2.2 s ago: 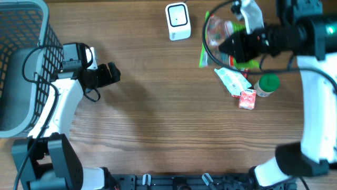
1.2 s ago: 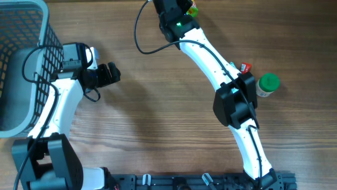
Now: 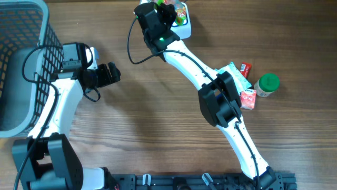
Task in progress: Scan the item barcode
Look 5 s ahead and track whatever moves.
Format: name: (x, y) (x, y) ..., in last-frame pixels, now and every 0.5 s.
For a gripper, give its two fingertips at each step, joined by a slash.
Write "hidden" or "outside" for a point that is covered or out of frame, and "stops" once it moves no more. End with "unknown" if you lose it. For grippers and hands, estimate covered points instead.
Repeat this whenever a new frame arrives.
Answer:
green snack bag: (172, 9) (172, 15) (170, 15) (188, 59) (206, 102) stops
robot's right gripper: (171, 7)/(172, 6) (174, 17)/(174, 17) (177, 18)/(178, 17) (205, 60)/(206, 60) (204, 103)/(215, 98) (203, 71)/(227, 64) (193, 37)/(218, 32) (200, 18)/(229, 12) (267, 12)/(317, 3) (262, 79)/(306, 70) outside

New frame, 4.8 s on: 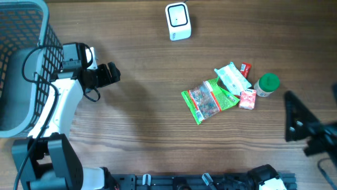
robot's left gripper: (97, 82)/(119, 74) (97, 82)/(119, 74) (97, 82)/(119, 74) (97, 82)/(119, 74) (97, 82)/(119, 74) (97, 82)/(119, 74) (93, 77)/(116, 69) (60, 80)/(95, 78) (53, 126)/(91, 126) (53, 97)/(92, 106) (87, 93)/(111, 94)
robot's right gripper: (290, 90)/(336, 82) (318, 92)/outside (269, 90)/(297, 90) (239, 97)/(267, 93) (236, 99)/(265, 95) stops

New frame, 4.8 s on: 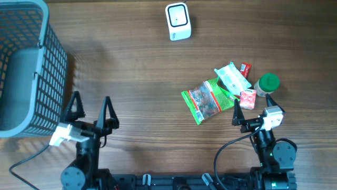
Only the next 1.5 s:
robot's left gripper: (78, 91)/(106, 96) (92, 102)/(116, 99) stops

